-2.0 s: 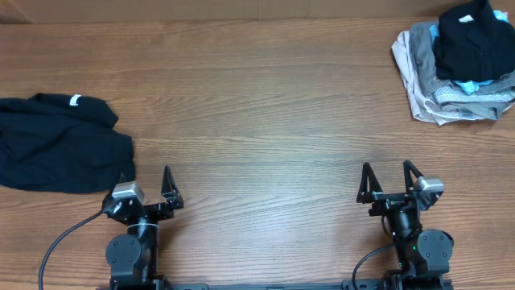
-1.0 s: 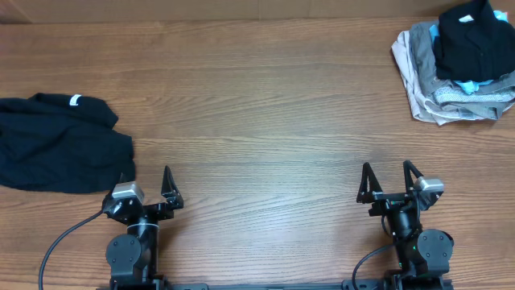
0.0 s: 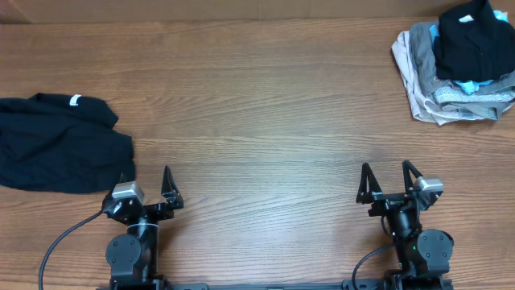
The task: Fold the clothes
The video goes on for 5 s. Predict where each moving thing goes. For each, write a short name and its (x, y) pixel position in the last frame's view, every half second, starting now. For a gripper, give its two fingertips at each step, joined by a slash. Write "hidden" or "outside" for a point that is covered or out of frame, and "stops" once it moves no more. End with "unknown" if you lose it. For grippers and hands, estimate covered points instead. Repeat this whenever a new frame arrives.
black t-shirt: (56, 145) (56, 145) (56, 145) (56, 145) (56, 145) (56, 145) (59, 145) (73, 138) (137, 105) (188, 86) (202, 88)
robot's left gripper: (123, 175)/(164, 167) (138, 169)/(179, 169) (125, 147)/(173, 148) (126, 101)/(173, 103) (123, 132)/(163, 126) (106, 148)/(144, 138) (120, 158)/(141, 153) (142, 137)/(143, 137) (174, 31)/(174, 31) outside (232, 1)/(232, 1)
robot's right gripper: (365, 165)/(404, 162) (356, 168)/(394, 157) (359, 152)/(399, 136) (340, 116)/(373, 115) (321, 125)/(347, 128) (323, 132)/(350, 135) (324, 138)/(352, 142) (325, 136)/(353, 139) (326, 135)/(352, 138) (320, 124)/(341, 125) (313, 119)/(331, 120)

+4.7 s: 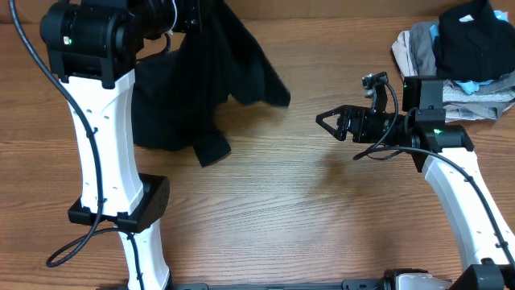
black t-shirt: (196, 87) (206, 89) (211, 91) (215, 93) (227, 95) (245, 99) (262, 104) (278, 110) (274, 125) stops
robot's left gripper: outside (241, 4)/(241, 4) (246, 11)/(246, 11) (249, 19)/(249, 19) (239, 31)/(239, 31) (166, 18)/(167, 18) outside (78, 30)/(78, 30) (97, 41)/(97, 41) (146, 11)/(146, 11) outside
robot's right gripper: (318, 121)/(337, 121) (307, 122)/(326, 122) (287, 127)/(316, 123) (288, 126)/(306, 123) (313, 115)/(313, 115) (374, 54)/(374, 54) (413, 35)/(414, 35) (476, 73)/(476, 73) (442, 70)/(442, 70) (383, 35)/(383, 35) outside

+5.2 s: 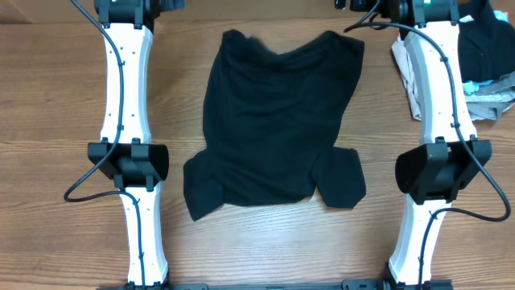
black t-shirt: (274, 129) (274, 129) (274, 129) (274, 129) (268, 124) (262, 118) (258, 115) stops
robot's left gripper: outside (162, 6)/(203, 8) (217, 29)/(246, 44) (228, 40)/(237, 43) (231, 41)/(231, 41) (197, 13)/(197, 13) (162, 14)/(198, 13) (156, 30)/(197, 25) (150, 30)/(200, 24) (159, 89)/(213, 88) (182, 179)/(226, 174)
robot's right gripper: outside (331, 41)/(367, 46) (332, 51)/(368, 56) (332, 51)/(368, 56) (332, 51)/(368, 56) (332, 51)/(368, 56) (332, 51)/(368, 56) (337, 60)/(376, 68) (399, 60)/(451, 75) (382, 141)/(428, 161) (354, 159)/(392, 178)

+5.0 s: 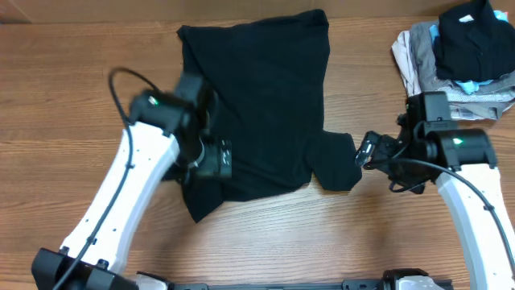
black t-shirt: (258, 115) (258, 115) (258, 115) (256, 116) (252, 117) (251, 117) (250, 116) (249, 115) (249, 114) (257, 118) (259, 128)
robot's left gripper: (182, 179)/(226, 174) (190, 221)/(222, 207) (183, 225)/(202, 212) (185, 205)/(186, 205) (150, 195)/(150, 195) (144, 175)/(144, 175) (144, 174)/(144, 174) (131, 178)/(131, 177) (107, 151)/(108, 151) (92, 149)/(92, 149) (77, 144)/(77, 144)
robot's right gripper: (354, 159)/(392, 178) (351, 159)/(388, 175) (350, 157)/(388, 173) (350, 155)/(388, 171) (345, 159)/(381, 174) (340, 171)/(364, 182) (329, 184)/(351, 193) (344, 190)/(344, 190) (364, 165)/(365, 165) (396, 166)/(396, 166) (411, 160)/(411, 160)

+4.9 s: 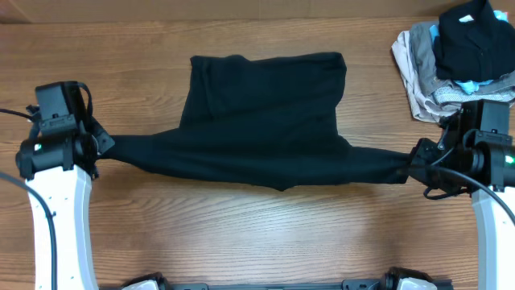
robot's left gripper: (79, 147)/(79, 147) (89, 133)/(89, 133) (85, 119)/(107, 102) (117, 149)/(148, 129) (190, 154)/(211, 150) (208, 160)/(219, 159) (217, 167)/(217, 167) (216, 193)/(216, 193) (221, 186)/(224, 186) (218, 166)/(232, 166) (225, 162)/(225, 162)
robot's right gripper: (410, 166)/(410, 166) (404, 144)/(404, 144) (380, 115)/(409, 130) (343, 140)/(373, 150) (291, 168)/(318, 165) (288, 172)/(315, 167) (287, 175)/(311, 172) (294, 140)/(318, 141) (291, 117)/(316, 116) stops

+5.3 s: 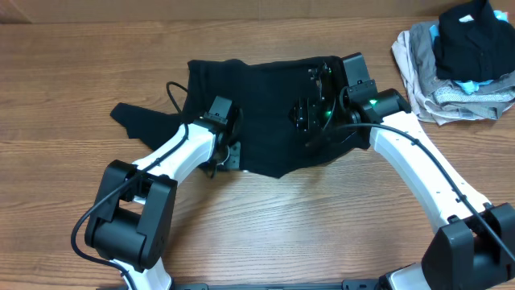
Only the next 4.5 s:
black t-shirt: (257, 121) (253, 139) (249, 151) (249, 151) (250, 154) (251, 157) (253, 164) (256, 172) stops
robot's left gripper: (224, 168)/(224, 168) (226, 208)/(226, 208) (232, 221)/(232, 221) (232, 221)/(232, 221) (234, 217)/(235, 217) (243, 215)/(243, 215) (261, 263)/(261, 263) (252, 258)/(277, 265) (237, 180)/(278, 185) (171, 132)/(208, 125)
robot's right gripper: (291, 117)/(317, 116) (293, 116)/(319, 114) (288, 115)/(309, 113) (283, 124)/(303, 122) (286, 116)/(305, 113) (287, 106)/(306, 104) (291, 101)/(310, 99) (292, 100)/(318, 100) (304, 78)/(338, 81) (311, 52)/(346, 55)

